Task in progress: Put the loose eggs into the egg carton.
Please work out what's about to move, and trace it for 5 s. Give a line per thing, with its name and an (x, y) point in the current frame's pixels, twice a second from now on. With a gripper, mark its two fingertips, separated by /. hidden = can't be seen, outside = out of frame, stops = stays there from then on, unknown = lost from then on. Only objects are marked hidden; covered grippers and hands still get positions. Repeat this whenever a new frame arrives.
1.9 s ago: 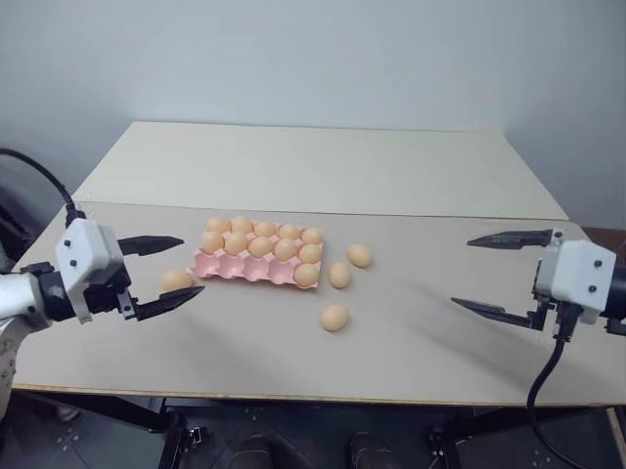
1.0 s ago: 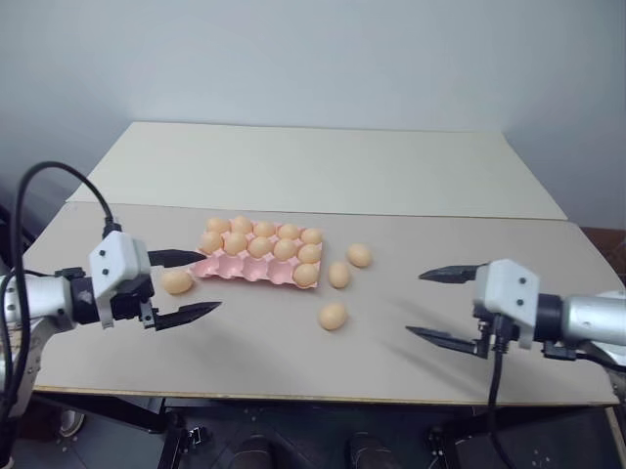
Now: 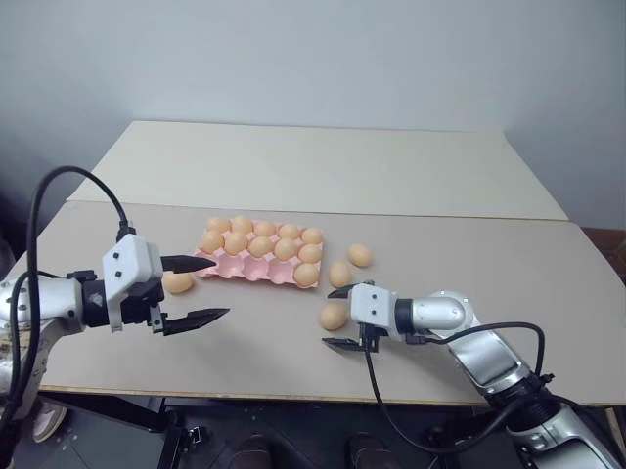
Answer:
brown egg: (334, 317) (332, 315) (282, 272) (271, 268) (276, 270) (273, 270) stops
brown egg: (339, 275) (337, 275) hidden hidden hidden (332, 275) (332, 275) (334, 275) (333, 274) hidden (295, 242)
brown egg: (177, 281) (175, 282) (172, 283) (168, 284) (171, 283) (169, 284) (168, 284) (170, 284) (168, 284) stops
left gripper: (217, 264)/(231, 309) (212, 264)/(227, 309) (179, 283)/(199, 325) (170, 287)/(191, 328) (179, 277)/(200, 319) (192, 267)/(210, 309) (198, 264)/(215, 306) (202, 265)/(219, 307) (204, 267)/(222, 309) (205, 268)/(223, 310) (194, 277)/(212, 319)
right gripper: (327, 296)/(321, 339) (324, 300)/(321, 328) (278, 257)/(274, 284) (261, 241)/(257, 281) (283, 248)/(276, 292) (389, 281)/(376, 329) (413, 283)/(397, 330) (366, 264)/(349, 304) (339, 257)/(323, 292) (331, 261)/(319, 287) (308, 242)/(298, 268)

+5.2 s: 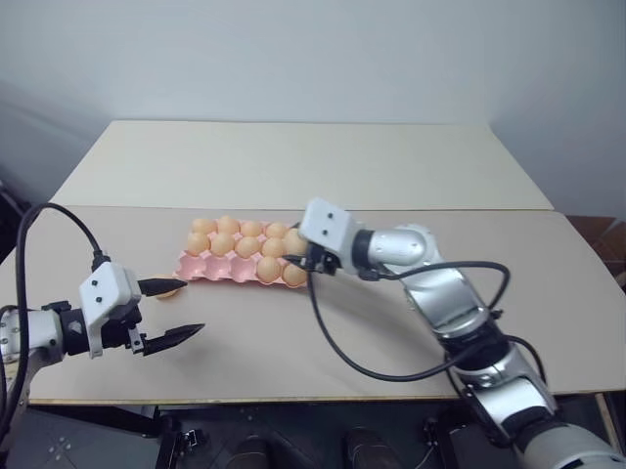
brown egg: (295, 242) (245, 250) (239, 264) (241, 268) (244, 267) (246, 267) (246, 267) (246, 267) (244, 267) (240, 268) (238, 269)
brown egg: hidden hidden (345, 252) hidden (351, 252) (353, 253) (353, 253) (353, 253) (336, 245) (292, 223) (249, 237)
left gripper: (188, 283)/(205, 324) (186, 287)/(204, 328) (187, 284)/(206, 325) (192, 276)/(212, 317) (197, 265)/(217, 305) (197, 261)/(216, 300) (200, 260)/(219, 299) (202, 261)/(222, 302) (198, 266)/(218, 306) (187, 271)/(208, 310) (178, 280)/(201, 318)
right gripper: (292, 228)/(282, 256) (242, 235)/(229, 262) (241, 233)/(224, 265) (300, 238)/(282, 279) (401, 276)/(381, 317) (423, 271)/(396, 306) (391, 242)/(364, 271) (362, 229)/(339, 257) (336, 228)/(316, 251) (297, 212)/(276, 230) (255, 227)/(237, 245)

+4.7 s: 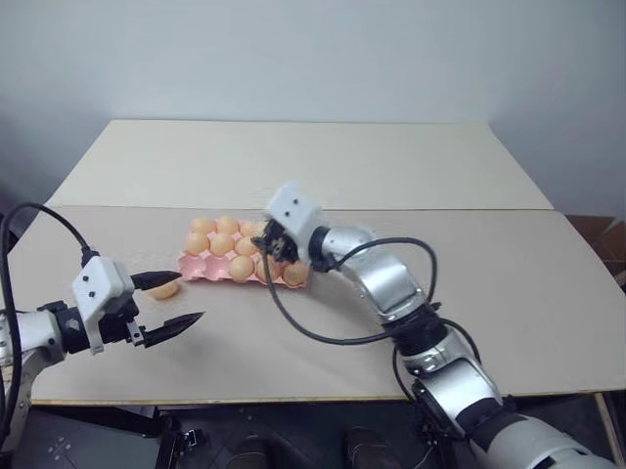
brown egg: (264, 231) (239, 242) (228, 247) (218, 253) (210, 262) (211, 265) (216, 264) stops
brown egg: (161, 286) (159, 288) (158, 288) (158, 288) (158, 288) (159, 287) (164, 285) (167, 283) (167, 283) (164, 285) (159, 263)
left gripper: (183, 275)/(204, 312) (175, 284)/(199, 322) (170, 285)/(195, 323) (170, 282)/(195, 320) (173, 281)/(198, 319) (159, 286)/(186, 322) (134, 283)/(165, 315) (130, 265)/(160, 292) (164, 269)/(188, 294) (171, 272)/(188, 291) (172, 250)/(187, 266)
right gripper: (270, 221)/(250, 239) (246, 231)/(227, 249) (233, 231)/(213, 255) (223, 224)/(202, 258) (198, 216)/(182, 254) (254, 242)/(243, 280) (331, 274)/(322, 312) (342, 277)/(333, 317) (348, 267)/(335, 303) (352, 263)/(337, 298) (354, 261)/(337, 295)

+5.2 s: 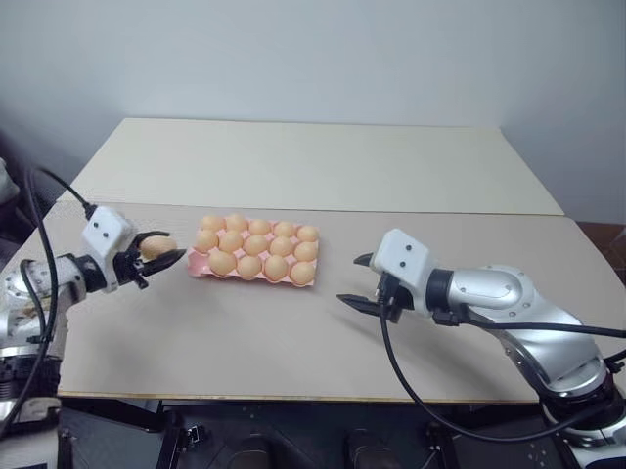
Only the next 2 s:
brown egg: (158, 248) (183, 246) (197, 261) stops
left gripper: (170, 234)/(187, 250) (196, 233)/(209, 248) (195, 229)/(217, 258) (176, 244)/(198, 281) (153, 263)/(173, 308)
right gripper: (353, 262)/(336, 295) (357, 261)/(339, 295) (360, 259)/(342, 292) (380, 255)/(364, 292) (404, 251)/(390, 292)

